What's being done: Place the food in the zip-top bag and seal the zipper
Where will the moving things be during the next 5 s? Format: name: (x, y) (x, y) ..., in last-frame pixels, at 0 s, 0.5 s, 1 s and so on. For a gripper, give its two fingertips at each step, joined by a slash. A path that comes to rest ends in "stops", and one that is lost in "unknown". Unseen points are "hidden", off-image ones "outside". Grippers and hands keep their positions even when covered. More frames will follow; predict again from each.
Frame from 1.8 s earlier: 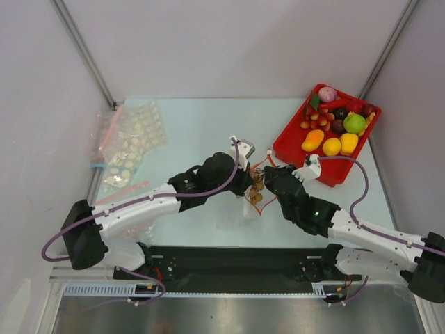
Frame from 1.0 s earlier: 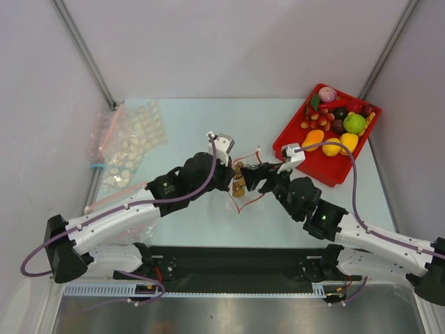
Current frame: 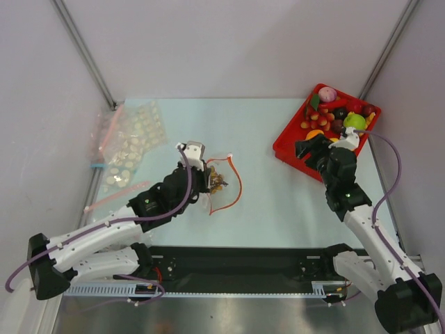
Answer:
orange-yellow mango: (313, 141) (313, 141) (312, 141) (308, 138) (297, 131) (271, 147) (243, 170) (224, 186) (223, 185) (216, 190) (211, 192)
robot's right gripper: (296, 142)/(310, 150) (308, 140)/(321, 152) (309, 123)/(326, 136) (311, 137)/(323, 146) (305, 126)/(317, 134) (250, 143)/(265, 144) (235, 171)/(246, 164) (217, 189)/(227, 182) (215, 186)/(226, 180) (218, 180)/(233, 173) (248, 157)/(262, 156)

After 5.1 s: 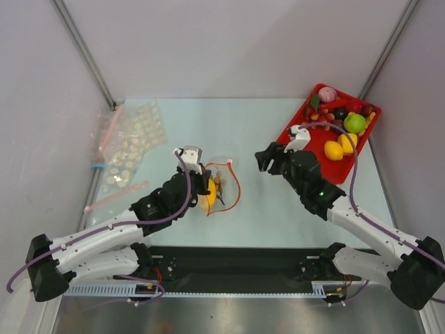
red chili pepper: (332, 104) (332, 104) (332, 104) (332, 104) (332, 105) (333, 106) (332, 106) (310, 119) (268, 155) (237, 173) (229, 179)
robot's right gripper: (257, 153)/(272, 153) (309, 138)/(320, 148) (333, 113)/(339, 128) (335, 102)/(339, 117) (333, 102)/(336, 113) (335, 106)/(336, 111) (335, 100)/(336, 105) (306, 110)/(310, 114) (260, 162)/(265, 161) (236, 182)/(242, 178) (229, 188)/(235, 183)

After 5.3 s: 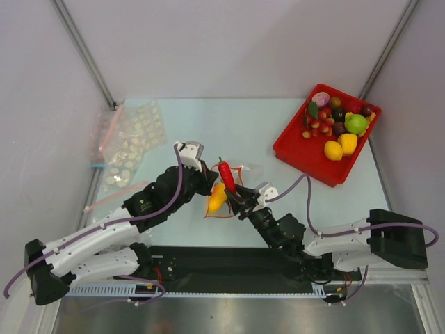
red chili pepper: (227, 180) (228, 188) (230, 194) stops
purple onion: (321, 99) (321, 99) (321, 99) (321, 99) (321, 99) (321, 99) (320, 100) (320, 100) (323, 97) (301, 122) (275, 159)
red lychee bunch with leaves: (317, 122) (317, 122) (317, 122) (317, 122) (317, 122) (317, 122) (316, 123) (313, 127) (312, 132) stops
robot's right gripper: (226, 188)/(232, 184) (219, 185)/(233, 177) (224, 179)/(243, 170) (257, 156)/(275, 155) (306, 118)/(323, 133) (319, 86)/(331, 104) (322, 90)/(331, 107) (320, 99)/(325, 109) (326, 93)/(332, 104) (302, 110)/(311, 114) (267, 156)/(276, 146)

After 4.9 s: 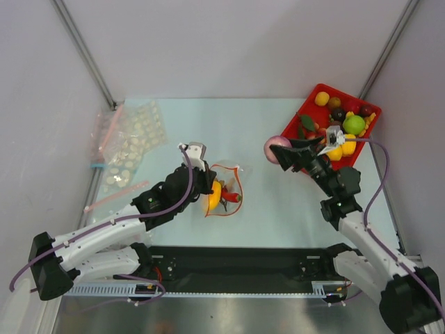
purple onion: (277, 150) (268, 177) (263, 182) (259, 179) (254, 181) (250, 184) (251, 184) (253, 184) (252, 188) (243, 194) (229, 195)
robot's right gripper: (273, 143)/(282, 138) (260, 176)/(268, 164) (256, 182)/(263, 168) (253, 170)/(260, 167) (249, 174)/(257, 173) (239, 181)/(251, 174) (242, 178)/(257, 172) (247, 180)/(258, 171) (248, 186)/(251, 173) (231, 200)/(236, 186) (218, 196)/(228, 184)

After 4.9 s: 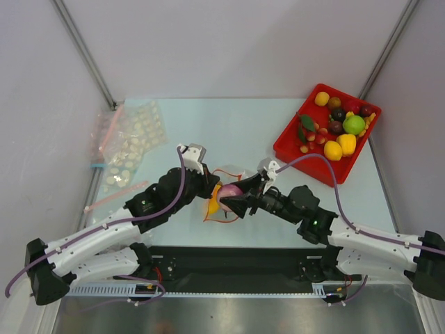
clear zip-top bag with orange zipper: (224, 193) (228, 193) (229, 191) (222, 187) (219, 184) (233, 183) (232, 186) (229, 189) (222, 184) (219, 185) (217, 186)
tan longan bunch: (225, 200) (228, 201) (228, 199) (221, 196) (221, 192) (237, 188) (234, 193) (230, 196) (224, 191) (221, 191) (218, 193)
orange-yellow mango: (215, 200) (220, 204) (220, 203) (212, 198) (210, 197) (227, 196) (225, 201) (221, 202) (215, 198) (214, 198) (209, 200)
red chili pepper: (232, 202) (236, 202) (237, 199) (230, 196) (228, 191) (238, 181) (237, 187) (236, 195) (228, 188) (226, 189) (223, 191)
purple onion: (230, 198) (227, 191) (225, 190) (220, 186) (217, 182) (232, 172) (229, 177) (224, 179) (215, 174) (212, 175) (210, 175)
robot's left gripper: (218, 177)/(218, 177) (222, 177)/(222, 177) (222, 176)/(222, 176) (214, 172)/(214, 172) (207, 170)/(207, 170) (222, 178)/(222, 178) (221, 176)/(221, 176) (217, 175)/(217, 175) (211, 170)/(211, 170) (205, 172)/(205, 172) (206, 173)/(206, 173)
robot's right gripper: (221, 198)/(229, 185) (221, 187)/(232, 178) (222, 185)/(239, 176) (226, 180)/(242, 173) (233, 182)/(233, 182) (249, 167)/(249, 167) (246, 170)/(248, 170) (255, 165)/(267, 162) (287, 152)/(299, 155) (301, 147)/(316, 154) (314, 106)/(328, 117)

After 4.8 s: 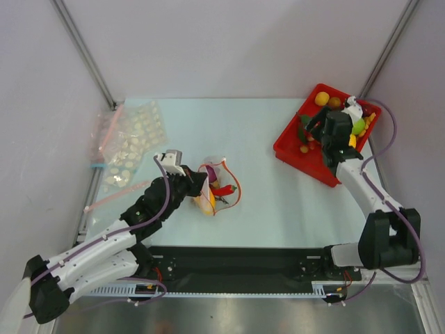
brown kiwi: (334, 103) hidden hidden hidden hidden hidden hidden hidden (266, 128) (237, 175) (230, 185)
green apple: (354, 125) (354, 125) (354, 125) (352, 125) (349, 126) (348, 127) (341, 127) stops
robot's right gripper: (310, 120)/(325, 130) (325, 95)/(338, 106) (327, 97)/(341, 104) (331, 99)/(346, 106) (329, 96)/(342, 103) (332, 98)/(340, 102) (320, 91)/(329, 94) (319, 90)/(329, 93) (287, 104)/(298, 108) (234, 174)/(245, 170) (225, 185)/(235, 179)

